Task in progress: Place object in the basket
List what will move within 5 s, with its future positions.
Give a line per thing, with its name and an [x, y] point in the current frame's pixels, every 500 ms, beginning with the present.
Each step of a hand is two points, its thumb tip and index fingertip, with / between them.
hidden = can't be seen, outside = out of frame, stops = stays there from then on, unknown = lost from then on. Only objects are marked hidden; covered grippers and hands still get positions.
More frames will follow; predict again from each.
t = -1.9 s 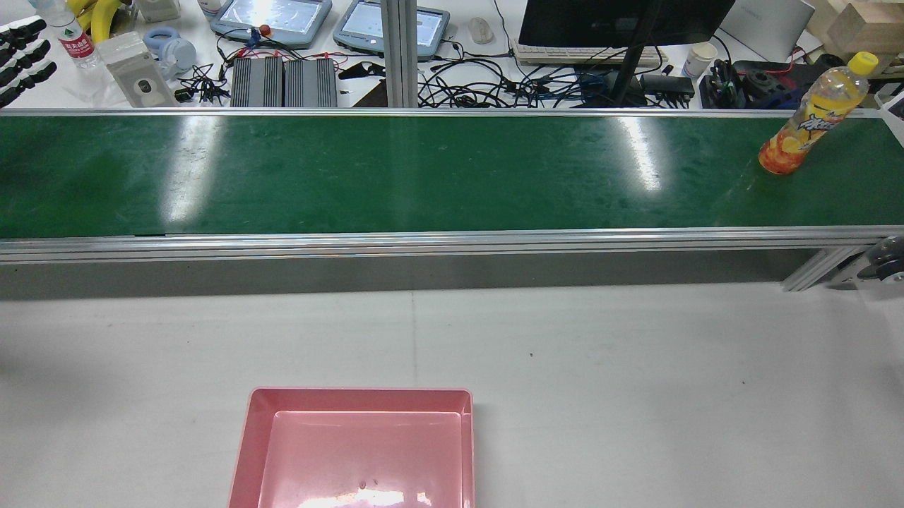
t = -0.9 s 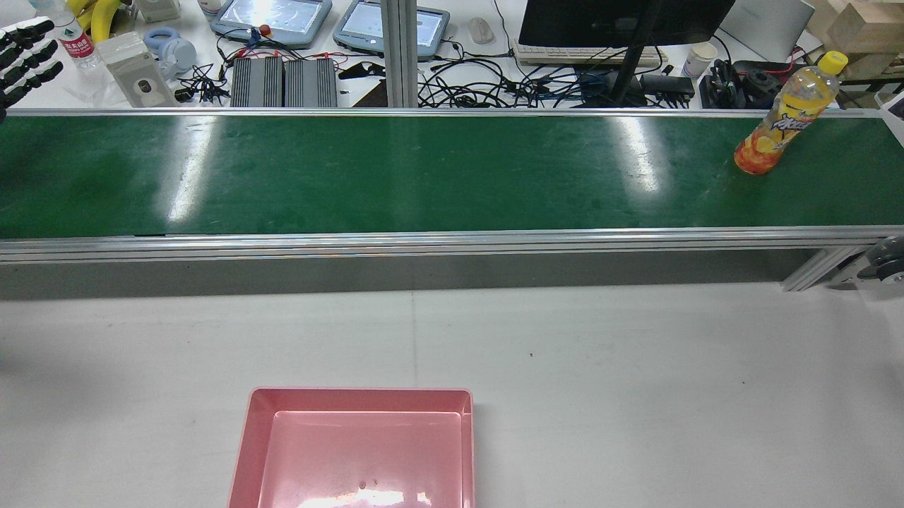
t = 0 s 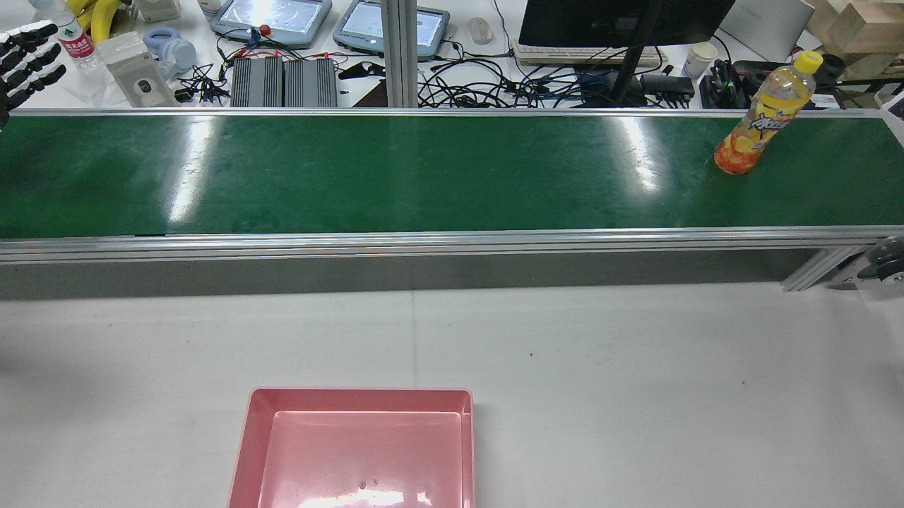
orange drink bottle with yellow cap: [764, 116] [752, 116] [739, 116] [725, 115] [711, 115] [697, 114] [683, 114] [669, 114] [654, 114] [641, 114] [627, 114]

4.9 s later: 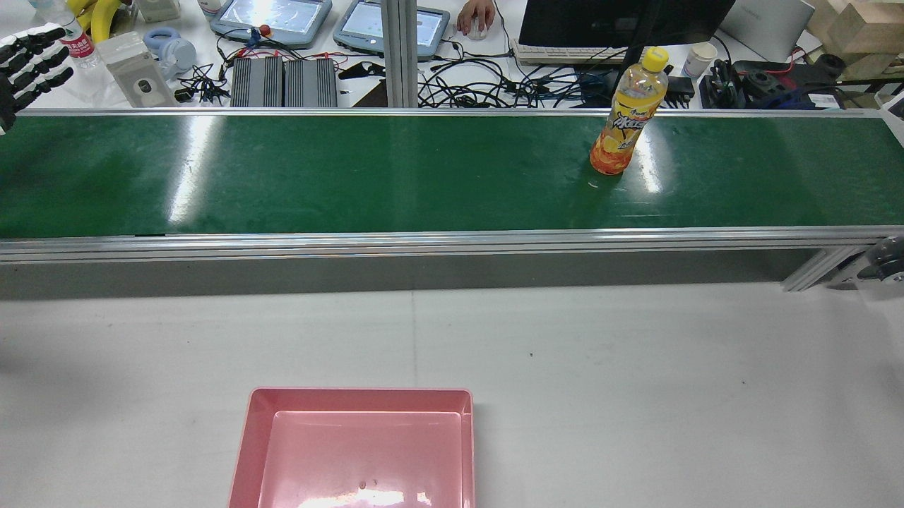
orange drink bottle with yellow cap: [630, 114] [615, 114] [600, 114] [585, 114] [570, 113] [553, 113] [539, 113] [524, 113] [508, 113] [493, 113] [478, 113]
left robot hand: [4, 133]/[65, 32] [5, 133]/[67, 32] [6, 134]/[68, 32] [6, 134]/[69, 32] [7, 134]/[69, 32] [7, 134]/[69, 31] [15, 138]/[79, 38] stops

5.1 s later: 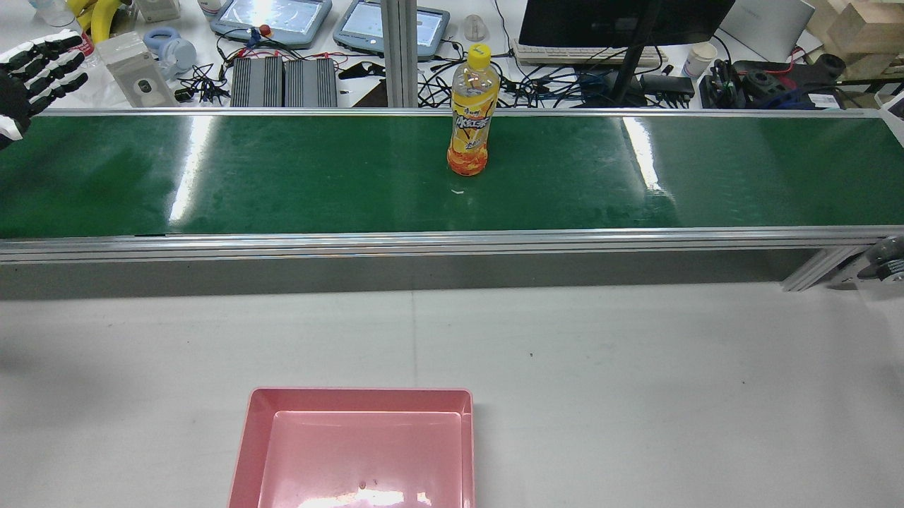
orange drink bottle with yellow cap: [473, 113] [457, 113] [443, 112] [428, 111] [413, 111] [397, 111] [380, 111] [365, 111] [348, 111] [332, 111] [316, 111]
left robot hand: [20, 138]/[82, 40] [21, 138]/[83, 40] [25, 141]/[87, 42] [25, 141]/[88, 42] [28, 140]/[90, 42] [78, 144]/[134, 47] [131, 144]/[180, 46] [169, 139]/[210, 41] [197, 136]/[232, 35] [218, 139]/[248, 35] [244, 139]/[268, 40]

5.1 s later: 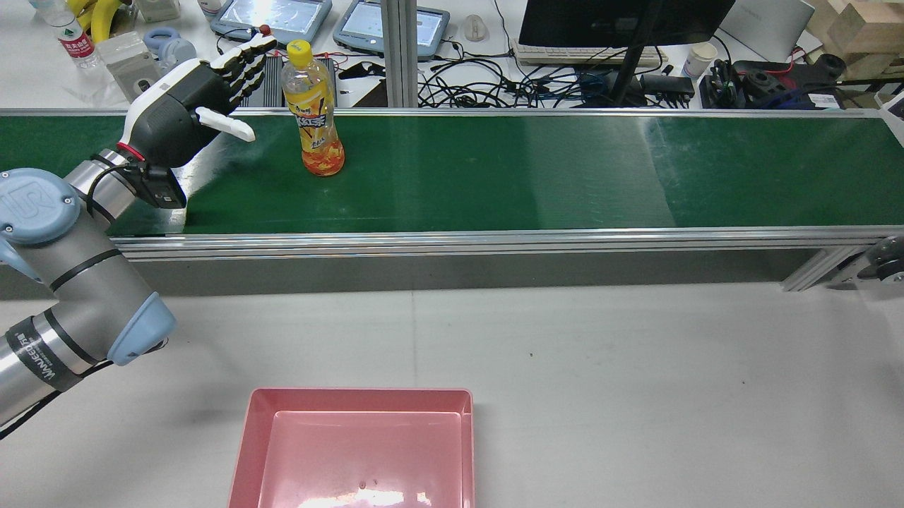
orange drink bottle with yellow cap: [312, 111] [297, 111] [281, 110] [269, 111] [267, 108] [278, 118] [301, 199] [323, 283] [332, 344] [324, 373] [318, 395]
left robot hand: [253, 138]/[275, 42] [264, 145]/[273, 57] [277, 144]/[297, 59] [281, 152]/[304, 91] [282, 120]/[295, 109] [291, 132]/[301, 122] [309, 221]/[318, 210] [326, 313]/[339, 305] [327, 379]/[348, 375] [288, 406]/[368, 313] [257, 428]/[383, 265]

